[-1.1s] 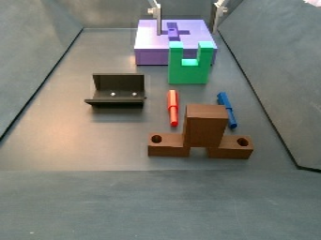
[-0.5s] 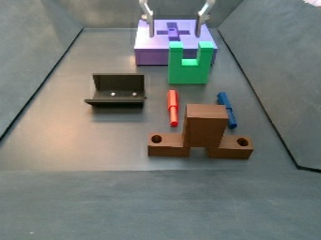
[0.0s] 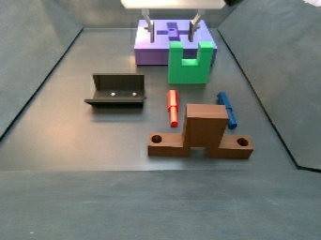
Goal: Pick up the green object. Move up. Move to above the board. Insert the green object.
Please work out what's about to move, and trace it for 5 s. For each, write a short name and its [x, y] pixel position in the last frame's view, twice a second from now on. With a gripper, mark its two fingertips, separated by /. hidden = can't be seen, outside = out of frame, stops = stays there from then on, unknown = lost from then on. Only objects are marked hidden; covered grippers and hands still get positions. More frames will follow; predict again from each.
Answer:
gripper: [152, 40]/[188, 40] [153, 54]/[186, 54] [154, 57]/[187, 56] [155, 57]/[187, 57] [154, 57]/[187, 58] [163, 58]/[178, 58] [162, 56]/[177, 56] [162, 53]/[176, 54] [163, 35]/[178, 35] outside outside

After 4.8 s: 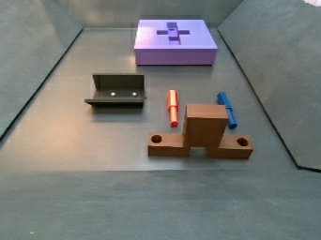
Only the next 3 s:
green U-shaped block: hidden hidden hidden hidden [169, 2] [175, 13] [176, 18]
gripper: outside outside outside outside outside [156, 4]/[168, 5] [156, 11]/[168, 11]

